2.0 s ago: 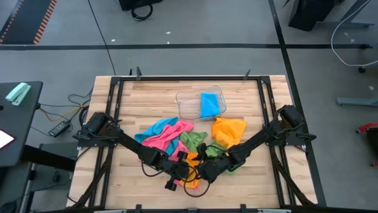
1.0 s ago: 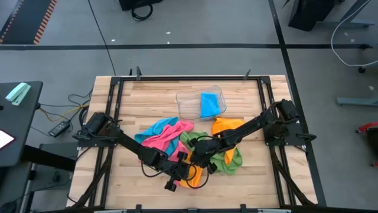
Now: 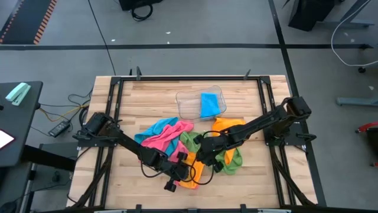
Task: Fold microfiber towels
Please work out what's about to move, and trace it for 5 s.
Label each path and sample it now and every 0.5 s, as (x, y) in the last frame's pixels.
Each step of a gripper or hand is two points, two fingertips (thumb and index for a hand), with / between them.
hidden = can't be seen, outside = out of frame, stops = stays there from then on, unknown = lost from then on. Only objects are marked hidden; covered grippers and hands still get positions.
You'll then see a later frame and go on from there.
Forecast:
orange microfiber towel: (191, 170) (191, 170) (191, 170) (191, 170) (193, 169) (194, 169) (194, 169) (194, 169) (196, 171) stops
robot's right gripper: (197, 161)/(196, 160) (193, 165)/(191, 161) (193, 165)/(191, 162) (194, 163)/(194, 163) (204, 162)/(204, 162) (205, 161)/(203, 156) (199, 164)/(196, 158) (194, 160)/(192, 155) (202, 169)/(199, 165) (214, 171)/(211, 168) (210, 166)/(208, 162)

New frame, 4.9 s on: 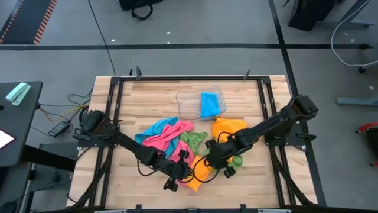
robot's left gripper: (192, 173)/(191, 175) (192, 173)/(191, 175) (193, 178)/(192, 181) (192, 178)/(190, 181) (185, 171)/(180, 178) (191, 166)/(185, 168) (198, 170)/(192, 173) (200, 171)/(195, 174) (199, 174)/(193, 172) (201, 175)/(195, 174) (203, 176)/(197, 175)
robot's right gripper: (211, 167)/(210, 164) (201, 178)/(196, 170) (204, 164)/(201, 157) (206, 167)/(203, 159) (198, 171)/(196, 163) (199, 173)/(197, 164) (204, 172)/(203, 163) (207, 169)/(206, 160) stops

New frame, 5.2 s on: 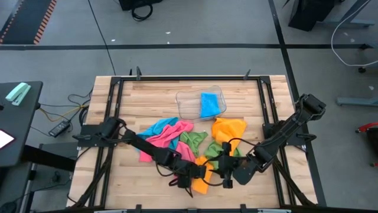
orange microfiber towel: (201, 175) (203, 163) (205, 152) (210, 130) (214, 107) (214, 102) (215, 96) (213, 101) (209, 103) (209, 104) (214, 103)
human hand: outside outside outside outside outside (201, 212)/(198, 205) (205, 211)/(202, 200) (201, 211)/(199, 201) (194, 212)/(191, 203) (191, 212)/(188, 205) outside
robot's left gripper: (201, 177)/(197, 177) (195, 181)/(194, 181) (198, 162)/(198, 162) (206, 128)/(205, 129) (210, 103)/(209, 104) (211, 100)/(210, 100) (213, 97)/(213, 97) (209, 103)/(208, 104) (207, 100)/(206, 101) (208, 101)/(207, 102) (212, 98)/(211, 99)
robot's right gripper: (209, 170)/(210, 161) (210, 169)/(210, 160) (216, 160)/(217, 151) (223, 143)/(225, 135) (226, 128)/(228, 122) (227, 127)/(229, 121) (227, 126)/(229, 119) (226, 126)/(229, 119) (226, 126)/(229, 120) (220, 116)/(225, 109) (215, 114)/(221, 101)

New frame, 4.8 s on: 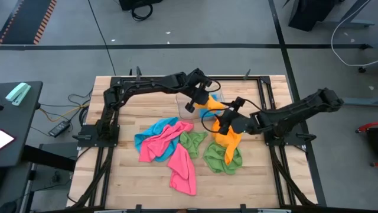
orange microfiber towel: (211, 104) (218, 102) (220, 102) (219, 104) (219, 108) (219, 113) (221, 112) (222, 106) (216, 105) stops
robot's left gripper: (209, 100)/(208, 101) (217, 98)/(217, 100) (220, 100)/(220, 101) (220, 99)/(220, 100) (219, 100)/(219, 102) (213, 108)/(211, 116) (209, 114)/(208, 123) (210, 116)/(210, 122) (211, 112)/(212, 122) (211, 105)/(213, 115) (211, 100)/(214, 111)
robot's right gripper: (214, 114)/(221, 103) (218, 110)/(224, 96) (221, 110)/(225, 95) (224, 107)/(228, 95) (225, 104)/(226, 102) (225, 110)/(225, 110) (233, 110)/(233, 109) (231, 107)/(231, 106) (221, 105)/(222, 105) stops

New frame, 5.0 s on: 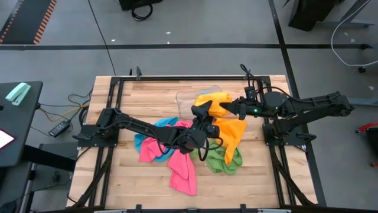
human hand: outside outside outside outside outside outside outside (206, 212)/(204, 210) (211, 212)/(210, 207) (213, 211)/(213, 203) (214, 210)/(215, 201)
robot's left gripper: (211, 100)/(214, 111) (209, 95)/(212, 105) (212, 98)/(214, 104) (216, 103)/(216, 104) (216, 108)/(216, 109) (218, 106)/(217, 107) (215, 98)/(214, 98) (212, 100)/(211, 100) (210, 104)/(210, 104) (212, 102)/(211, 102) (214, 102)/(213, 103)
robot's right gripper: (219, 104)/(219, 104) (220, 102)/(220, 102) (219, 103)/(219, 103) (219, 104)/(219, 103) (227, 107)/(228, 104) (239, 105)/(241, 101) (240, 101)/(243, 95) (239, 97)/(243, 93) (234, 95)/(239, 92) (231, 94)/(236, 91) (229, 94)/(234, 91)

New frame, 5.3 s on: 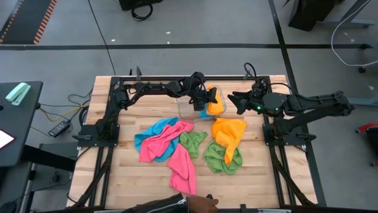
human hand: (217, 210)/(217, 201) (210, 210)/(210, 201) (204, 210)/(203, 200) (200, 210)/(199, 200) (201, 210)/(199, 200) (205, 210)/(203, 202) (210, 211)/(208, 204) (215, 212)/(214, 206) (205, 211)/(203, 202) (198, 210)/(197, 200) outside
robot's left gripper: (217, 104)/(216, 104) (215, 105)/(213, 106) (211, 103)/(205, 106) (209, 99)/(204, 103) (209, 100)/(202, 103) (211, 99)/(204, 101) (209, 102)/(206, 103) (215, 101)/(215, 101) (206, 104)/(203, 105) (208, 97)/(200, 101) (211, 99)/(207, 104)
robot's right gripper: (227, 96)/(232, 93) (227, 96)/(232, 93) (227, 96)/(232, 93) (227, 96)/(232, 93) (224, 102)/(230, 97) stops

